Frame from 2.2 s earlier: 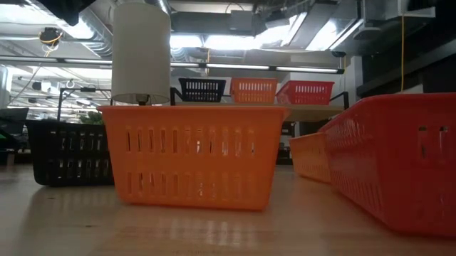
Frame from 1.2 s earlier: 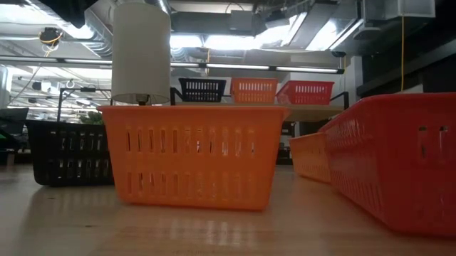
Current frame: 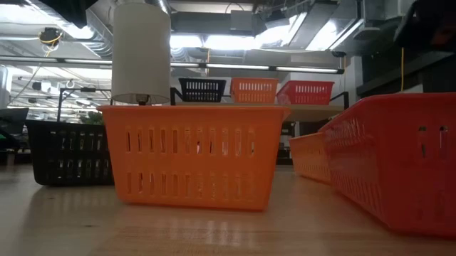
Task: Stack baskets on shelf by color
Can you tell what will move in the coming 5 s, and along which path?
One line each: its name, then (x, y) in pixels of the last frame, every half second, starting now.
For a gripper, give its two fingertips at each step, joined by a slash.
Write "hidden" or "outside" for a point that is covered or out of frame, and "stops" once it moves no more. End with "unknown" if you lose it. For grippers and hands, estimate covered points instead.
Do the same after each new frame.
red plastic basket: (399, 162) (398, 162) (395, 140) (378, 98) (344, 78) (310, 57) (296, 57) (304, 72) (304, 75) (305, 85) (306, 90)
robot's right gripper: outside outside outside outside outside (290, 5)/(290, 5) (301, 51)/(301, 51) (315, 56)/(315, 56) (310, 67)/(310, 67) stops

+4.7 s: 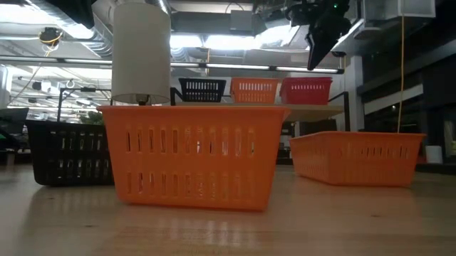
black plastic basket: (80, 154) (80, 154) (80, 154) (80, 154) (80, 154) (79, 154) (84, 134) (142, 53) (199, 39) (200, 56) (201, 67)
robot's left gripper: (92, 24)/(84, 20) (92, 24)/(85, 20) (92, 24)/(85, 20) (104, 9)/(97, 1) (112, 93)/(105, 90) (102, 130)/(96, 129) (81, 167)/(75, 168) (138, 23)/(138, 23) (191, 46)/(191, 46) (192, 56)/(192, 56) (197, 62)/(197, 62)
robot's right gripper: (310, 67)/(309, 67) (320, 67)/(319, 68) (357, 55)/(357, 59) (392, 29)/(392, 36) (380, 10)/(380, 19) (371, 9)/(372, 18) (371, 9)/(372, 18) (366, 10)/(367, 18) (365, 10)/(366, 18) (359, 11)/(361, 18) (359, 11)/(361, 18)

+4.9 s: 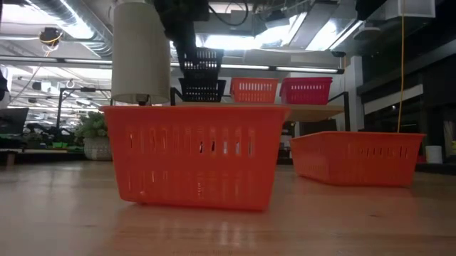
black plastic basket: (200, 66) (202, 71) (203, 75) (204, 78) (203, 78) (203, 78) (203, 85) stops
orange plastic basket: (356, 159) (356, 159) (356, 159) (356, 159) (356, 159) (356, 159) (356, 159) (356, 159) (356, 159) (356, 159) (351, 145)
robot's left gripper: (196, 61)/(196, 61) (198, 69)/(198, 69) (198, 75)/(198, 75) (198, 69)/(197, 69) (197, 69)/(197, 69) (202, 55)/(202, 55) (201, 64)/(201, 64) (163, 36)/(161, 33) (121, 21)/(114, 17) outside (85, 40)/(78, 35)
robot's right gripper: (359, 11)/(361, 18) (359, 11)/(361, 18) (359, 11)/(361, 18) (361, 10)/(363, 18) (361, 10)/(363, 18) (361, 10)/(363, 18) (361, 10)/(363, 18) (341, 8)/(338, 19) (383, 122)/(366, 119) (380, 145)/(365, 138) (357, 168)/(353, 165)

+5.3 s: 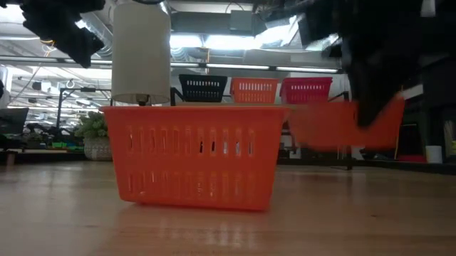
orange plastic basket: (345, 124) (285, 6) (270, 32) (255, 58) (259, 73) (258, 82) (258, 87) stops
robot's left gripper: (89, 65)/(83, 61) (102, 76)/(96, 73) (100, 81)/(93, 77) (94, 80)/(87, 76) (95, 81)/(88, 76) (95, 81)/(88, 76) (95, 81)/(88, 76) (95, 81)/(88, 76) (95, 81)/(88, 76) (95, 81)/(88, 76) (127, 49)/(117, 38)
robot's right gripper: (358, 130)/(357, 129) (285, 4)/(285, 4) (244, 26)/(244, 26) (255, 51)/(255, 51) (259, 66)/(259, 66) (257, 65)/(258, 66) (264, 51)/(265, 56) (262, 79)/(262, 80) (258, 81)/(258, 81) (268, 25)/(267, 37) outside

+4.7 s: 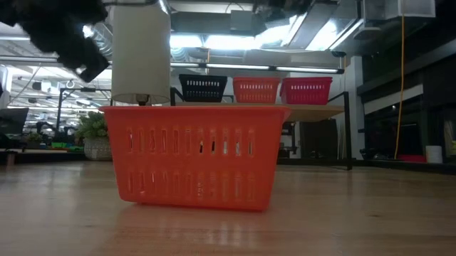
orange plastic basket: (195, 156) (195, 156) (207, 156) (225, 156) stops
red plastic basket: hidden hidden hidden hidden hidden hidden (66, 151) (95, 151) stops
robot's left gripper: (100, 68)/(94, 61) (160, 66)/(150, 57) (228, 154)/(225, 153) (270, 108)/(271, 107) (37, 43)/(19, 33) outside (97, 154)/(91, 158) (164, 90)/(163, 91) (115, 6)/(111, 1) outside outside
robot's right gripper: outside outside outside outside outside outside outside outside outside outside (382, 188)/(383, 180)

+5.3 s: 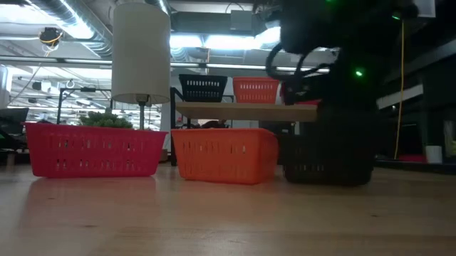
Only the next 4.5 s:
black plastic basket: (328, 159) (326, 159) (326, 159) (322, 159) (318, 159) (318, 159) (318, 159) (316, 159) (305, 63) (253, 5)
robot's left gripper: outside outside outside outside outside (58, 12)/(44, 7) (54, 30)/(40, 24) (56, 30)/(43, 25) (46, 45)/(30, 39) (75, 40)/(63, 35)
robot's right gripper: (323, 178)/(325, 172) (312, 125)/(309, 126) (321, 123)/(319, 120) (334, 149)/(332, 144) (318, 131)/(316, 126) (320, 131)/(319, 126) (313, 143)/(314, 138) (308, 177)/(309, 175) (308, 83)/(308, 83) outside

